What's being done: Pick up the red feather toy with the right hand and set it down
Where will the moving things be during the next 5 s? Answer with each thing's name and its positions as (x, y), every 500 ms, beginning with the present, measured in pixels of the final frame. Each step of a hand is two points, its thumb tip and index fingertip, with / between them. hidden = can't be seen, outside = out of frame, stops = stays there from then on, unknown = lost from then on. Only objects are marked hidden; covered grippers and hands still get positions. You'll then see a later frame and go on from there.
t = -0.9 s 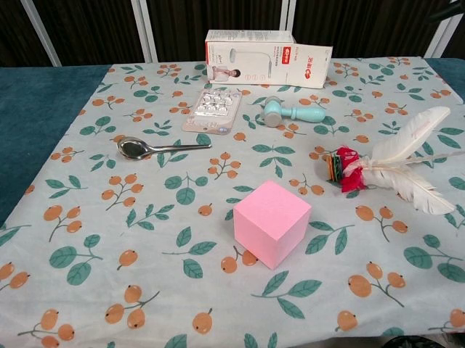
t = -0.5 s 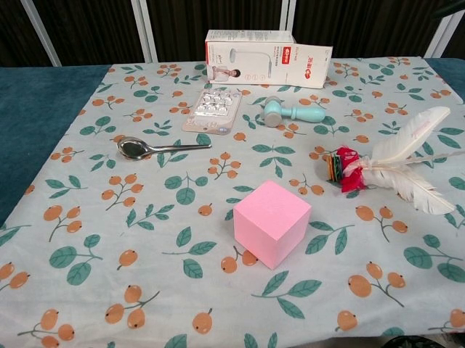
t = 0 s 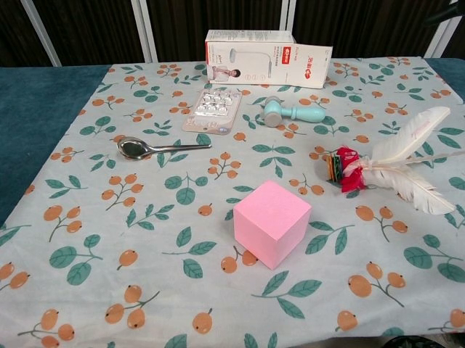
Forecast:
red and white feather shuttlecock toy: (392, 164) (392, 164) (392, 164) (392, 164) (392, 164) (392, 164) (392, 164) (391, 163) (387, 161) (373, 149) (343, 133)
right robot hand: (464, 78)/(425, 22) (464, 93)/(436, 32) (459, 125)/(427, 68) (457, 150)/(429, 101) (459, 165)/(439, 129) (458, 166)/(447, 143) (450, 160)/(446, 147) (441, 156)/(440, 150) (432, 148)/(432, 144) (404, 123)/(403, 117) (350, 109)/(340, 100)

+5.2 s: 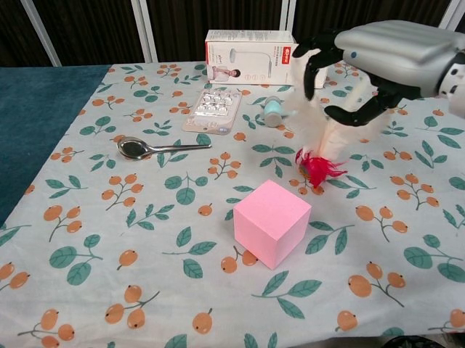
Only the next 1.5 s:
right robot hand: (325, 109)/(310, 99) (324, 91)/(291, 32) (356, 55)/(341, 0) outside

